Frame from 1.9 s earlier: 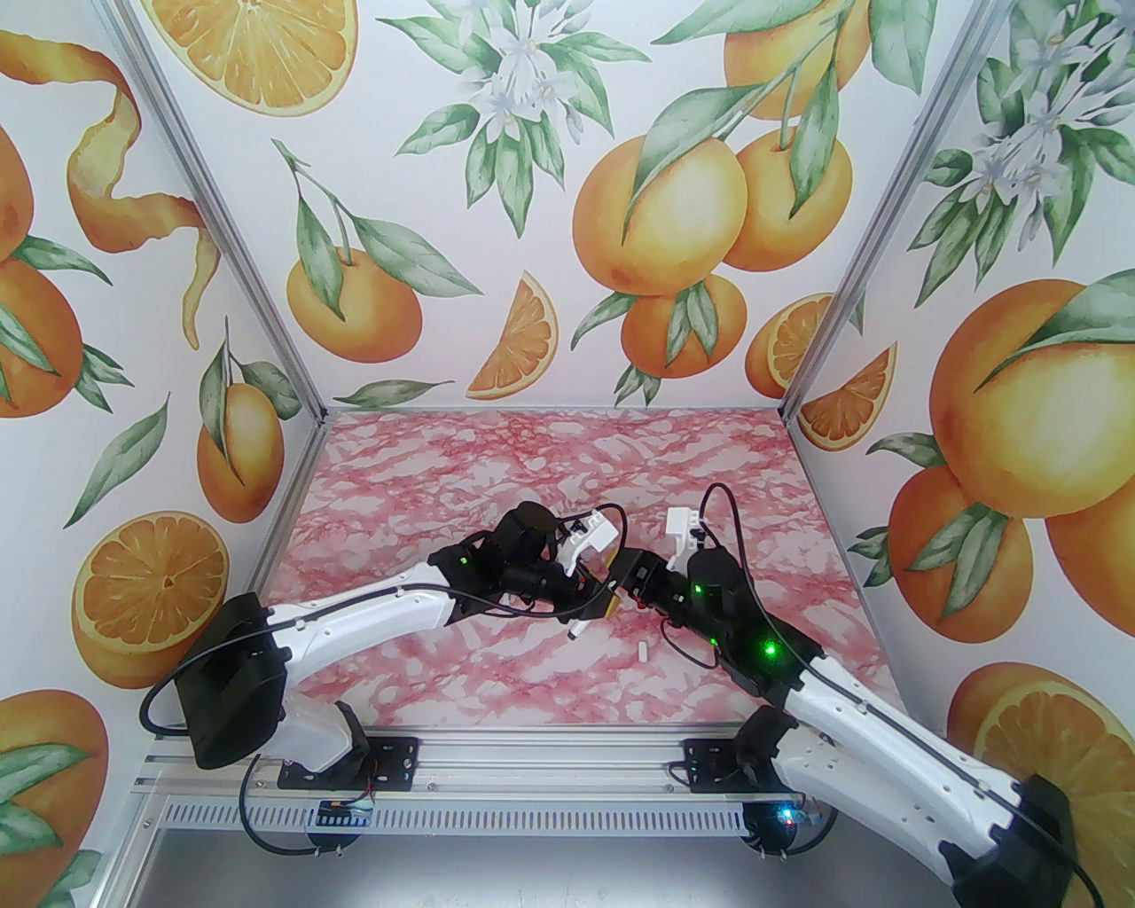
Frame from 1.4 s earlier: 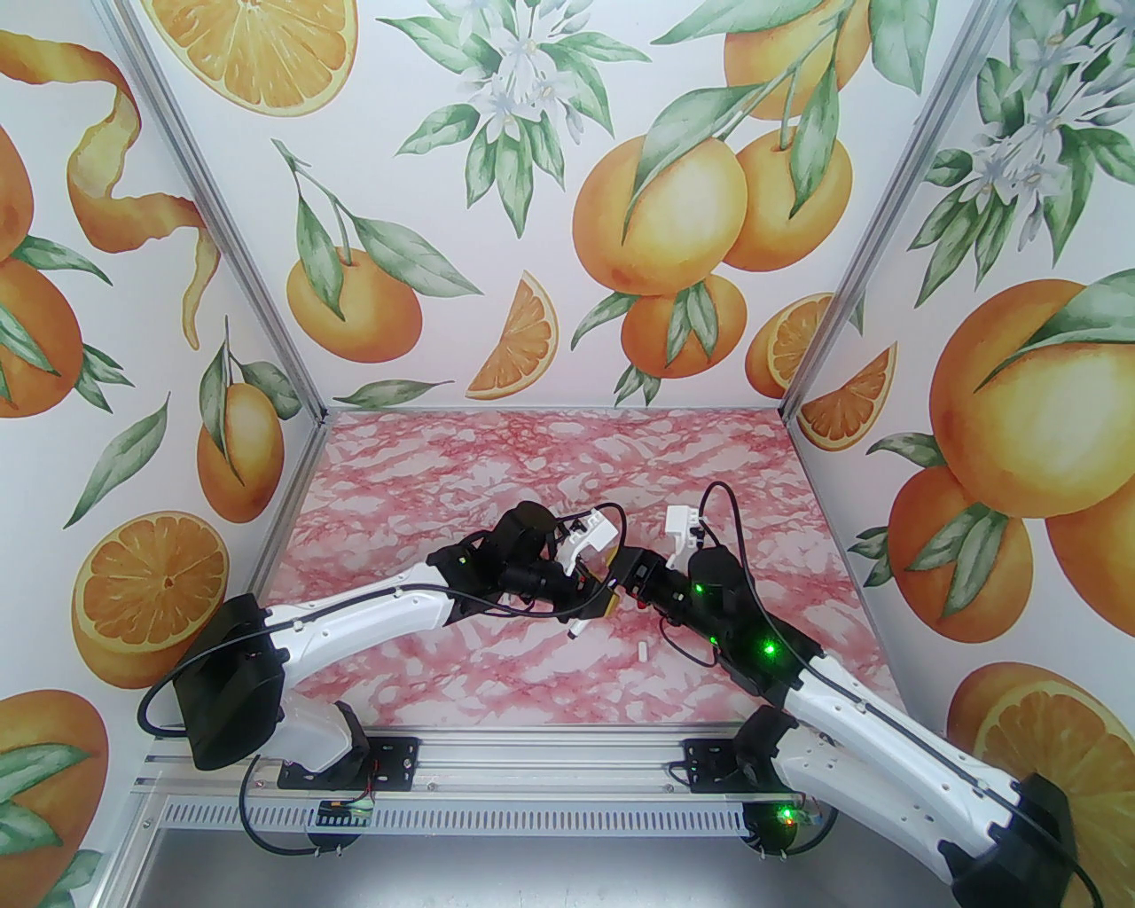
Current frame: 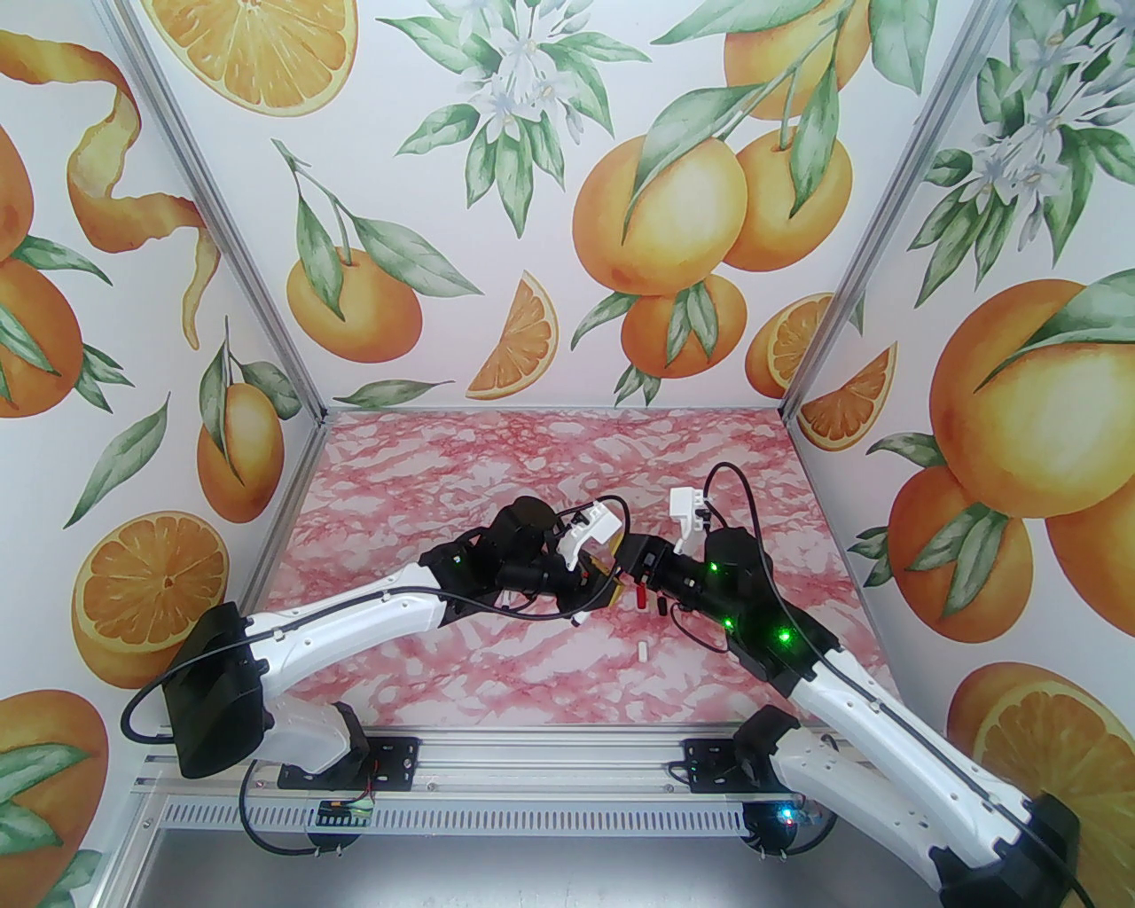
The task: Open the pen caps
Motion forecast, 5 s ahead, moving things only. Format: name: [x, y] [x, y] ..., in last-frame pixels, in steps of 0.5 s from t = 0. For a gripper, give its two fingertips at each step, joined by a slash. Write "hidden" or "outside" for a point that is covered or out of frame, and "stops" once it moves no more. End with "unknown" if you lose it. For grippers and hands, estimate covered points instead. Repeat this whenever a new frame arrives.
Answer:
white marker with black label: [596, 594] [607, 612] [557, 592] [531, 591] [525, 595] [527, 596] [528, 596] [529, 595] [534, 585] stops
black marker cap: [626, 562] hidden hidden hidden hidden hidden hidden hidden [656, 649] stops
left gripper: [621, 592]/[617, 599] [617, 617]/[612, 622] [571, 589]/[568, 596] [544, 586]/[541, 593] [537, 591]/[533, 598] [539, 591]/[536, 598] [539, 592]/[536, 599] [539, 591]/[535, 598] [542, 584]/[534, 585] [541, 580]/[531, 578] [538, 579]/[527, 577]
right gripper: [619, 550]/[617, 559] [653, 502]/[649, 511] [651, 530]/[647, 539] [653, 614]/[650, 622] [657, 641]/[652, 646] [655, 644]/[647, 647] [657, 645]/[646, 647] [655, 643]/[644, 646] [636, 622]/[632, 636] [619, 617]/[620, 636] [614, 620]/[615, 639]

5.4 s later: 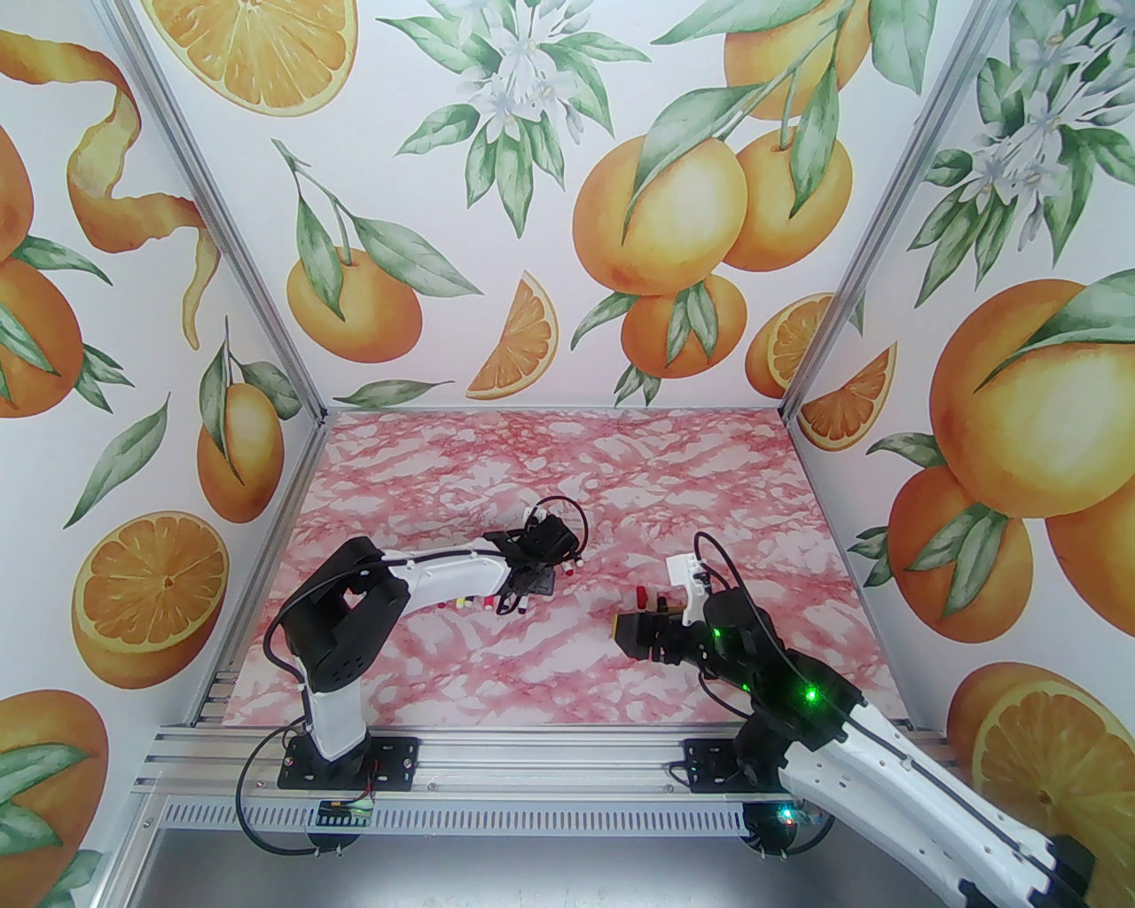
left gripper: [536, 580]/[525, 578] [536, 580]/[522, 578] [553, 569]/[531, 565] [564, 560]/[539, 557] [569, 553]/[544, 551] [573, 545]/[549, 543] [575, 543]/[551, 542] [573, 543]/[551, 543] [571, 541]/[551, 541] [562, 537]/[547, 537] [552, 532]/[539, 532]

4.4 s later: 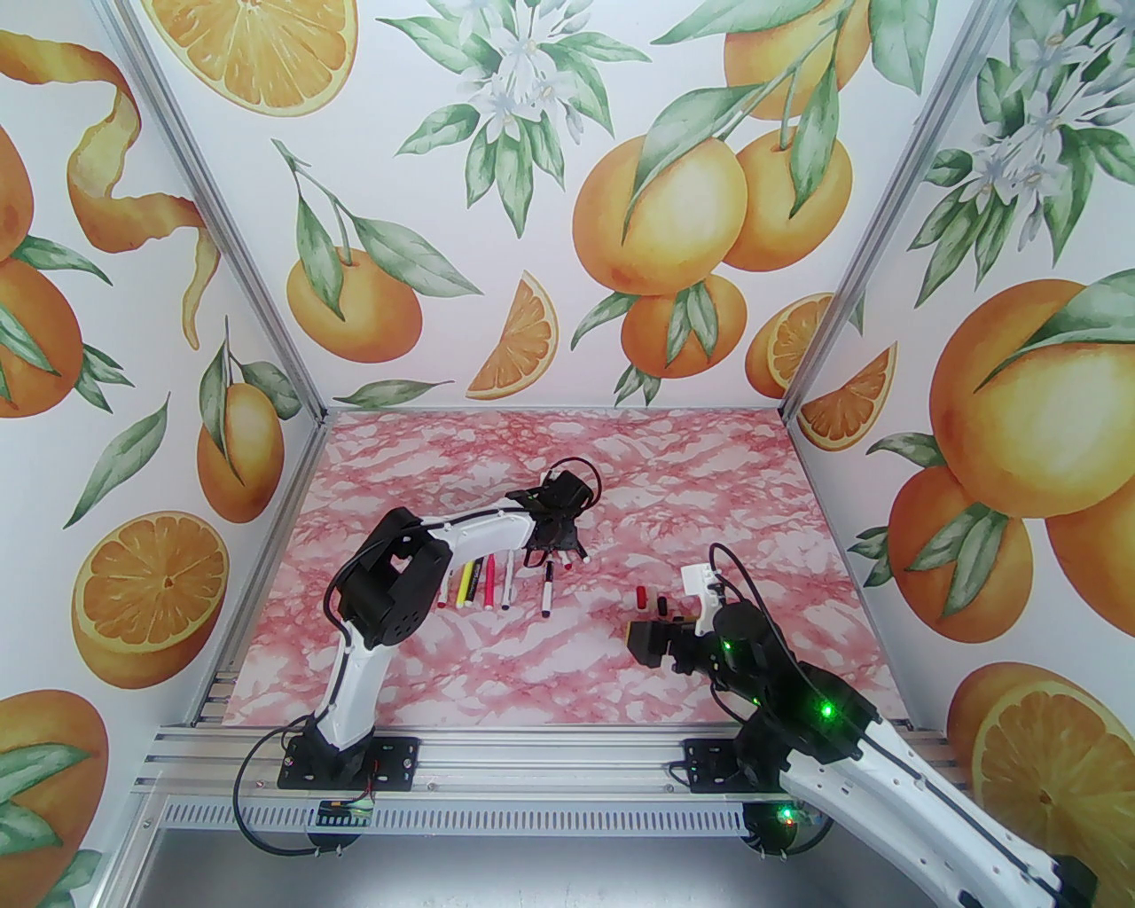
white marker with black label: [548, 587] [536, 587] [518, 587] [514, 587] [518, 587] [518, 587] [518, 587] hidden [518, 587] stops
white marker with red end: [559, 544] [547, 541] [542, 540] [541, 539] [537, 546] [549, 571] [564, 603] [578, 610] [589, 614] stops
red marker cap: hidden hidden hidden hidden hidden [575, 543] [590, 562] [603, 571] [610, 575] stops
left gripper: [564, 537]/[548, 537] [554, 533]/[541, 533] [547, 531]/[536, 531] [546, 530]/[536, 530] [546, 539]/[536, 537] [559, 561]/[553, 566] [578, 589]/[574, 596] [592, 596]/[589, 603] [603, 599]/[599, 607] stops
right gripper: [628, 626]/[630, 645] [628, 628]/[630, 647] [628, 628]/[630, 647] [624, 624]/[625, 643] [619, 605]/[617, 624] [610, 576]/[608, 595] [593, 553]/[591, 571] [592, 550]/[591, 568] [596, 550]/[594, 567] stops

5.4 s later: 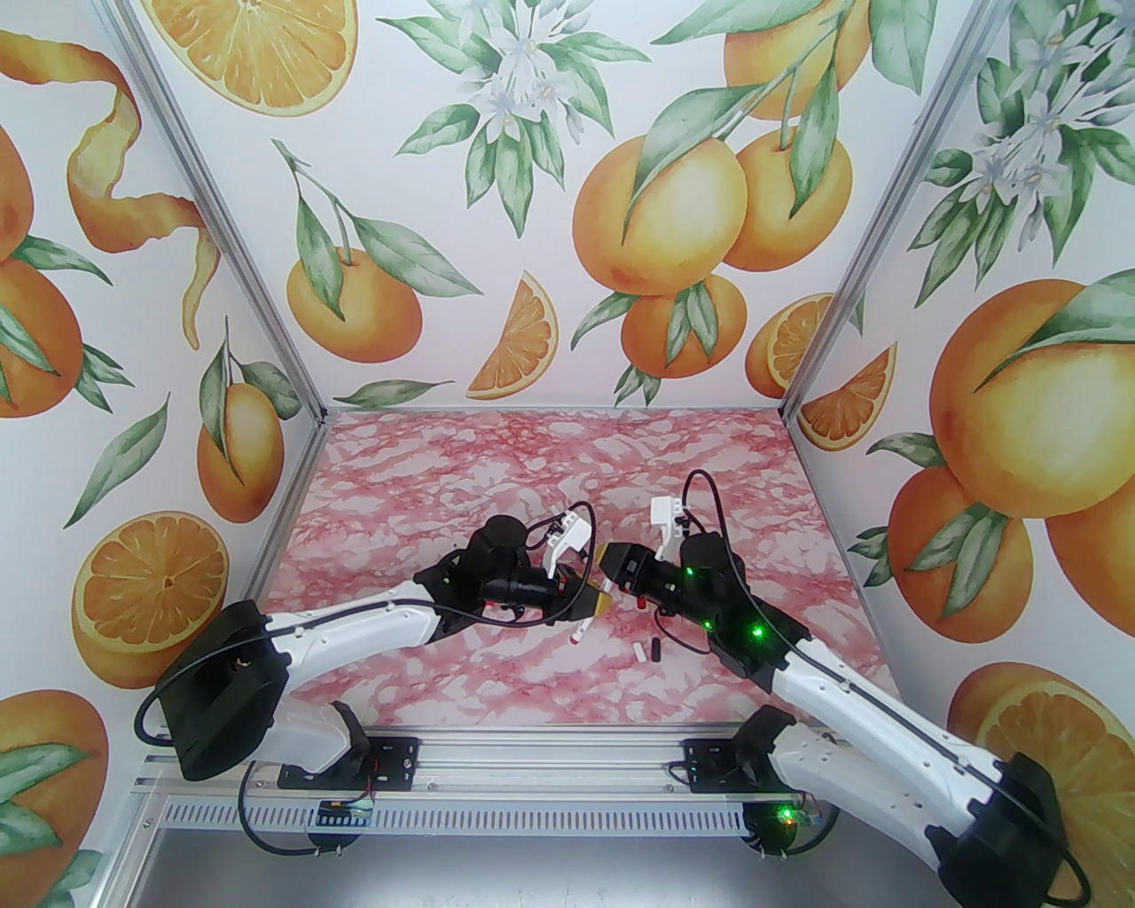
white marker with red end: [594, 610] [607, 601] [592, 603] [577, 604] [571, 604] [568, 603] [567, 604] [566, 606] [559, 607] [551, 596] [543, 586]
red marker cap: [614, 573] [630, 568] hidden hidden hidden hidden hidden hidden hidden [669, 654] [669, 654]
left gripper: [610, 601]/[607, 608] [622, 605]/[619, 612] [608, 604]/[604, 611] [593, 603]/[590, 610] [586, 602]/[583, 609] [584, 601]/[580, 608] [582, 601]/[579, 608] [582, 603]/[578, 610] [575, 603]/[570, 609] [562, 595]/[554, 596] [550, 587]/[540, 586]
right gripper: [601, 550]/[599, 560] [622, 553]/[619, 564] [638, 573]/[634, 582] [653, 592]/[650, 601] [668, 636]/[661, 642] [670, 643]/[663, 647] [672, 648]/[663, 650] [674, 650]/[661, 652] [674, 651]/[660, 653] [651, 626]/[645, 639] [629, 616]/[629, 636]

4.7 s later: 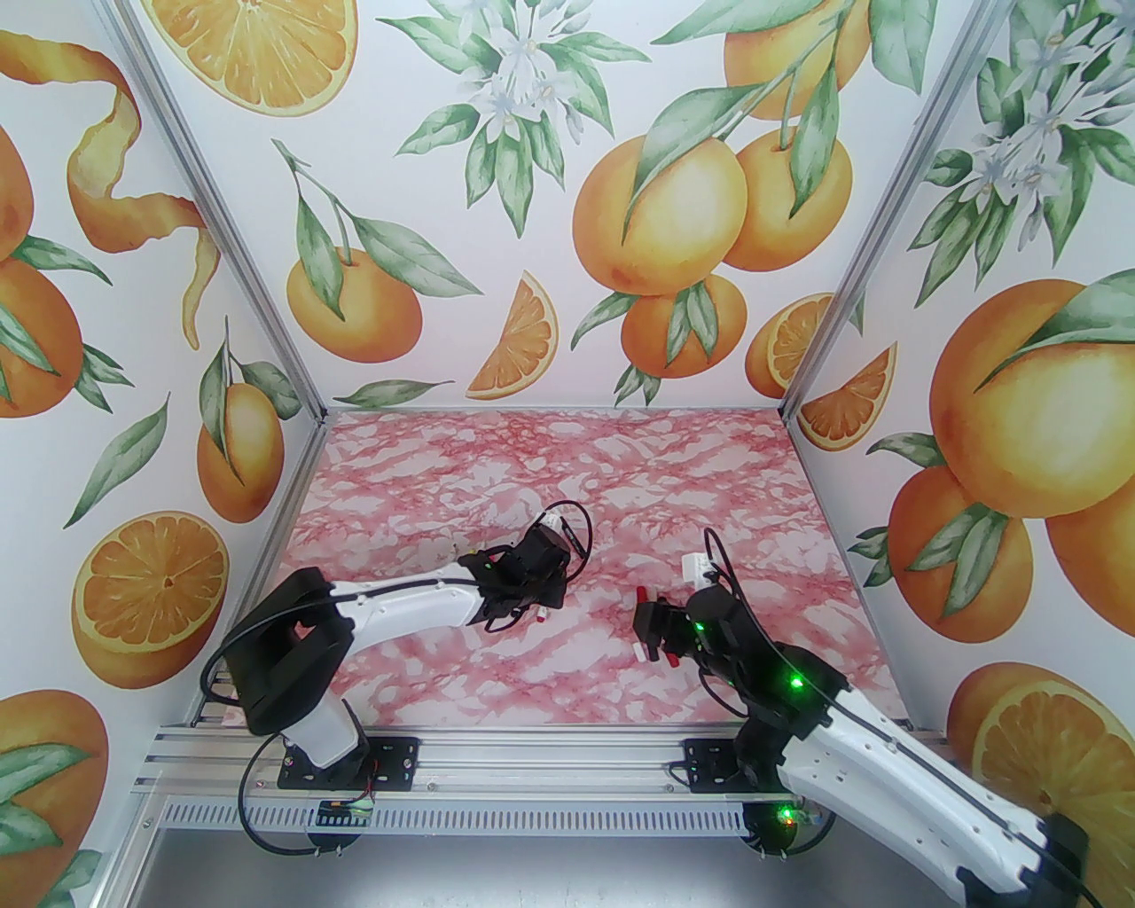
left gripper: [555, 591]/[546, 589] [546, 585]/[536, 583] [543, 585]/[532, 583] [544, 583]/[528, 582] [572, 554]/[551, 551] [585, 546]/[563, 543] [583, 546]/[564, 542] [581, 542]/[565, 539] [579, 539]/[567, 536] [578, 537]/[567, 534] [575, 548]/[564, 544]

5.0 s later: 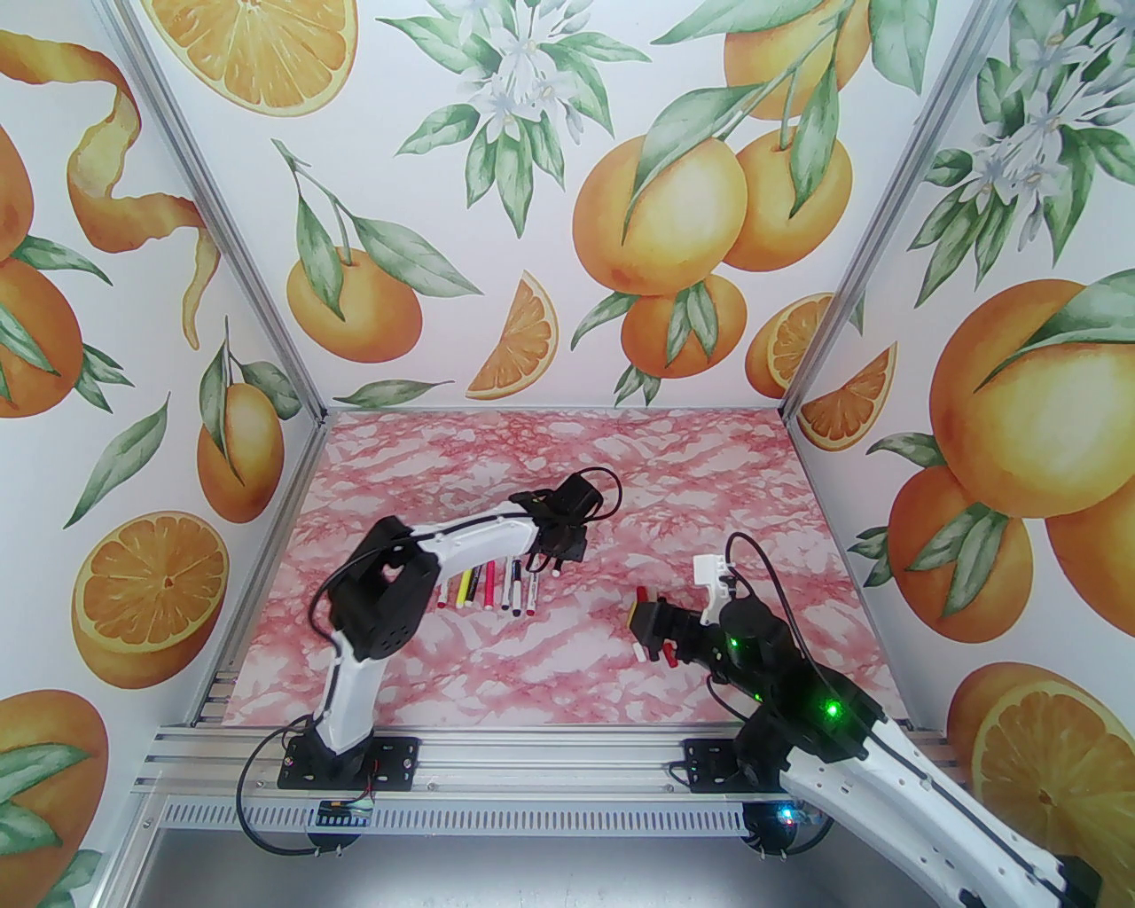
black and white marker: [567, 546] [578, 564] [593, 583] [600, 593] [603, 598] [605, 600] [606, 601] [612, 600] [609, 612] [597, 616] [584, 609]
black marker cap: hidden [601, 539] [615, 556] [625, 565] [630, 567] [632, 568] [633, 569] [638, 570] hidden hidden hidden
left gripper: [575, 548]/[564, 544] [586, 563]/[579, 567] [603, 580]/[597, 587] [609, 589]/[604, 596] [614, 595]/[609, 602] [618, 598]/[613, 605] [622, 599]/[617, 606] [626, 602]/[621, 609] [619, 618]/[614, 625] [607, 623]/[602, 630] [596, 614]/[591, 621]
right gripper: [633, 607]/[630, 626] [630, 567]/[628, 586] [624, 542]/[622, 561] [624, 537]/[621, 557] [624, 540]/[621, 559] [624, 543]/[621, 560] [626, 547]/[622, 559] [631, 549]/[628, 560] [653, 536]/[649, 546] [669, 552]/[665, 560] [676, 594]/[670, 601]

